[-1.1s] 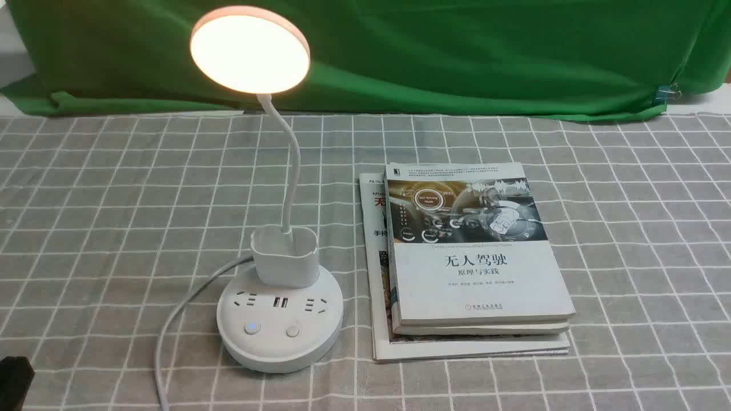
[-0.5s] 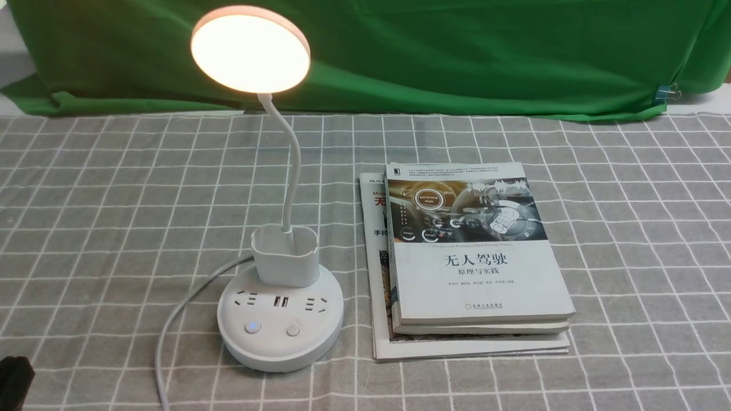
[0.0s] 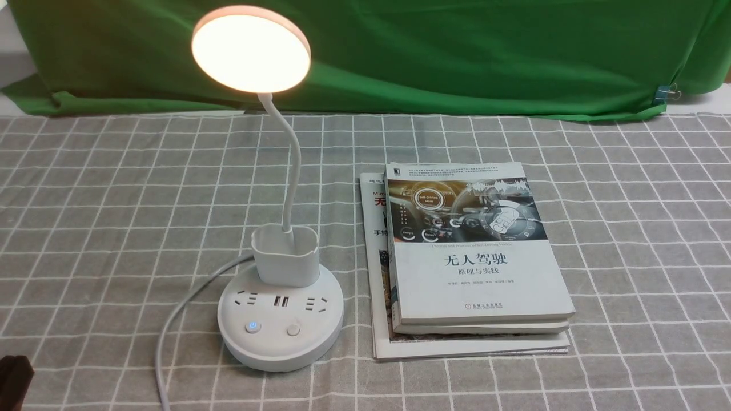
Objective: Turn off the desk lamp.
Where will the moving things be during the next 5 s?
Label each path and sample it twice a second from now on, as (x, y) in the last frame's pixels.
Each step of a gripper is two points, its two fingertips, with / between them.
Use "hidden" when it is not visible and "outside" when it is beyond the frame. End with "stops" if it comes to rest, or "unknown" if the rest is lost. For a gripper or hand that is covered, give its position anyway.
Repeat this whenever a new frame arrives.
robot's left gripper: (19, 368)/(19, 368) outside (20, 279)/(21, 279) (142, 337)/(142, 337) (271, 332)/(271, 332) (302, 320)/(303, 320) (305, 323)/(305, 323) (300, 328)/(300, 328) (298, 333)/(298, 333) (295, 306)/(295, 306) (298, 330)/(298, 330)

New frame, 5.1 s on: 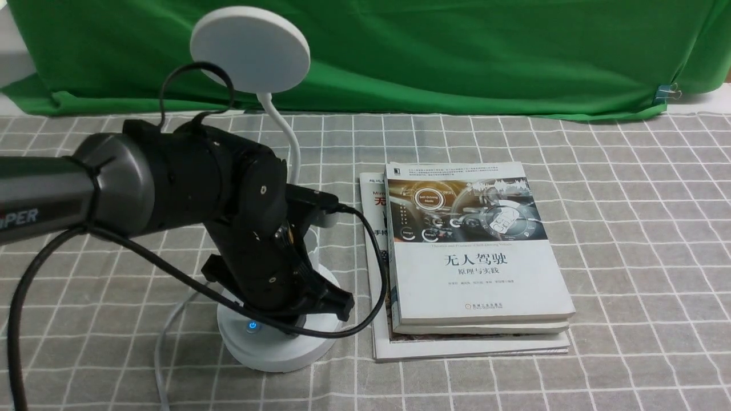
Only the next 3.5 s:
robot's left gripper: (297, 330)/(297, 330) (296, 308)/(296, 308) (298, 310)/(298, 310) (298, 328)/(298, 329) (264, 311)/(264, 311) (197, 318)/(197, 318) (182, 318)/(182, 318) outside

